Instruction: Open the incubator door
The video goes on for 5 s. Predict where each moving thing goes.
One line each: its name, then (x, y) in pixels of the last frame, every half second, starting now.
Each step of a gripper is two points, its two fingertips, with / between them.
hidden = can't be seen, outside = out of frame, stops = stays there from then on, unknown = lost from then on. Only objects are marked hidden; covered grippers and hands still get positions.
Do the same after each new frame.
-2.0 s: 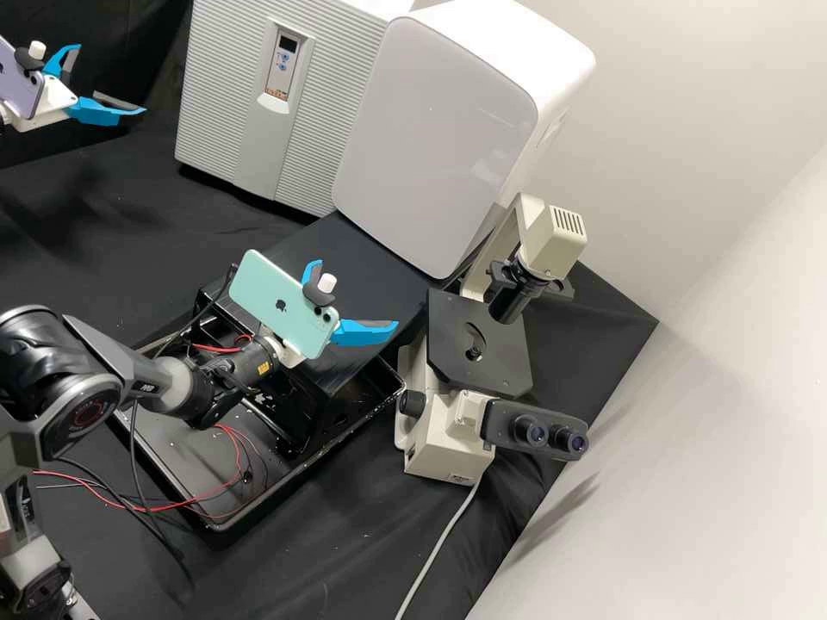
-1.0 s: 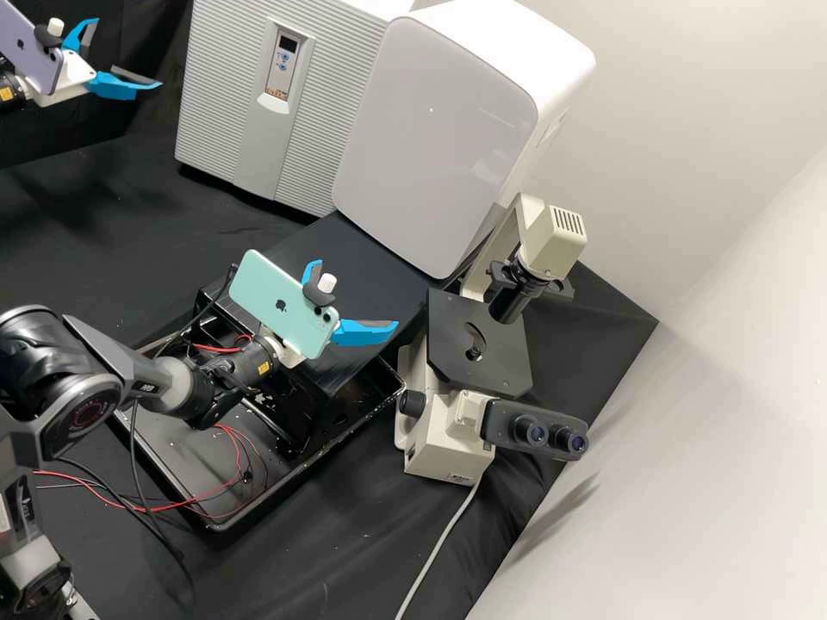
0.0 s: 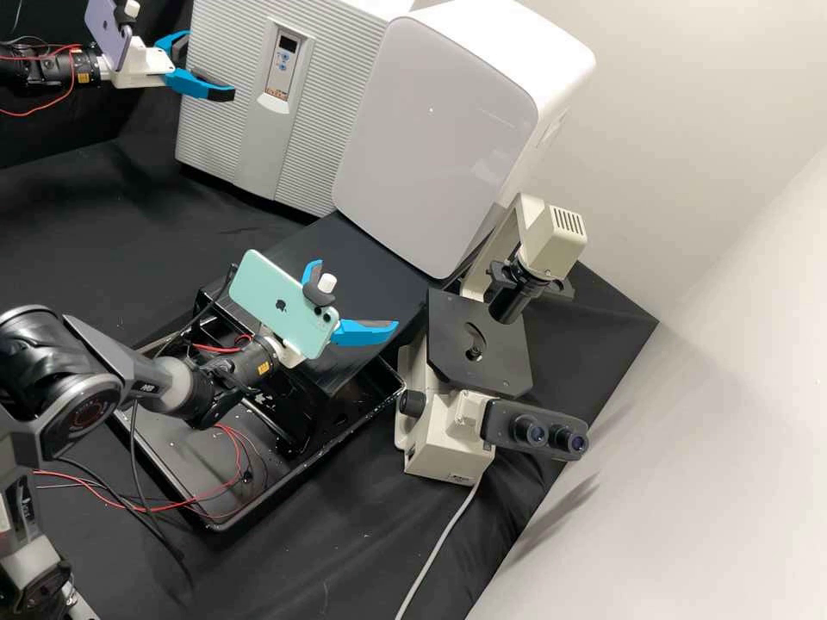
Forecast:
left gripper: (235, 90)/(189, 32) (235, 92)/(189, 33) (234, 94)/(189, 34) (235, 93)/(189, 35) (236, 91)/(189, 35) (236, 93)/(189, 38) (233, 96)/(189, 42) (230, 89)/(189, 45) (222, 79)/(188, 47) (212, 73)/(187, 48) (204, 67)/(187, 49)

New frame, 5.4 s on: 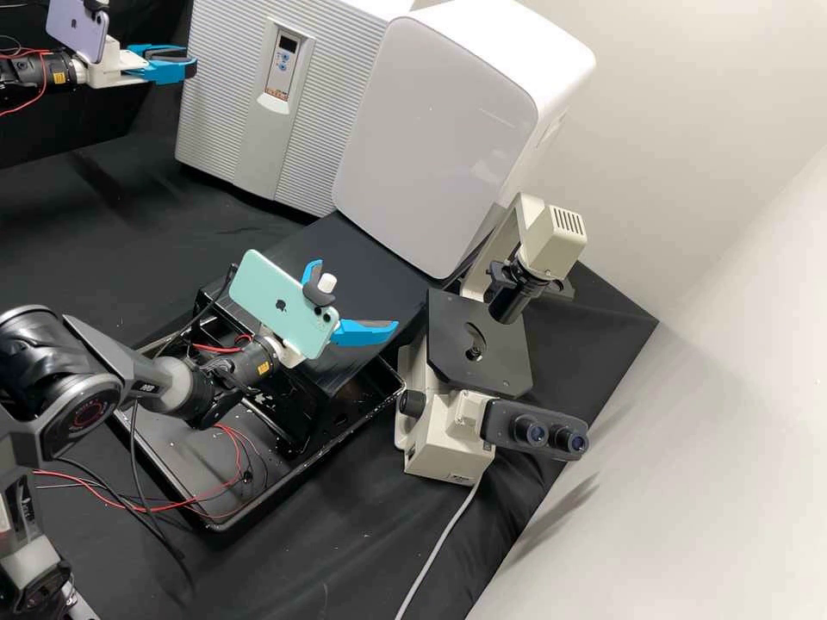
left gripper: (198, 62)/(186, 49) (199, 65)/(183, 48) (201, 69)/(180, 46) (207, 69)/(179, 39) (222, 77)/(185, 36) (231, 82)/(189, 35) (230, 84)/(189, 39) (227, 87)/(189, 45) (221, 75)/(189, 45) (215, 68)/(189, 46) (213, 67)/(189, 46)

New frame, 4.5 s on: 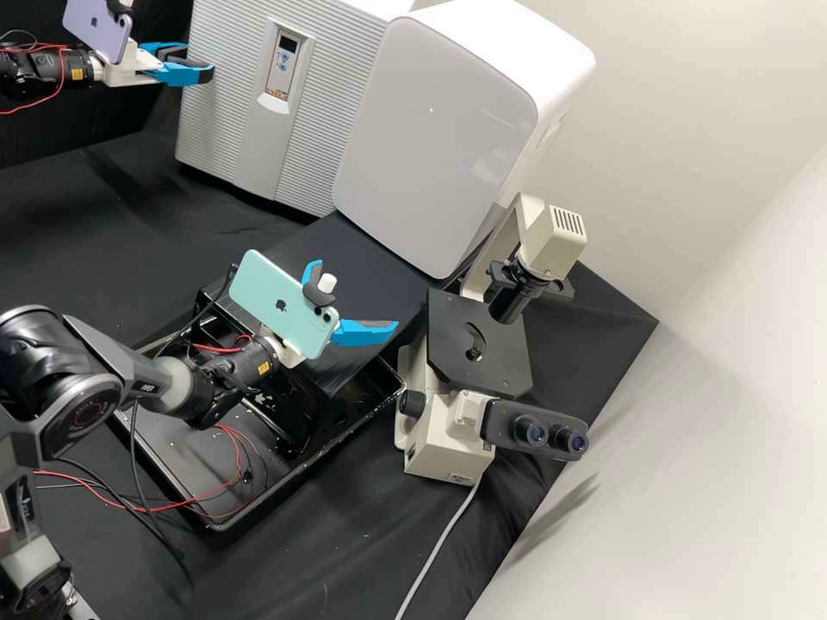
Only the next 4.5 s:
white ribbed incubator door: (270, 94) (270, 94) (270, 94) (270, 95) (269, 96) (268, 97) (267, 103) (272, 115) (283, 130) (297, 142)
left gripper: (215, 68)/(189, 46) (213, 67)/(189, 46) (211, 66)/(188, 47) (209, 66)/(187, 48) (207, 67)/(186, 49) (204, 69)/(184, 51) (195, 81)/(179, 64) (186, 101)/(176, 84) (176, 110)/(172, 94) (159, 79)/(151, 65)

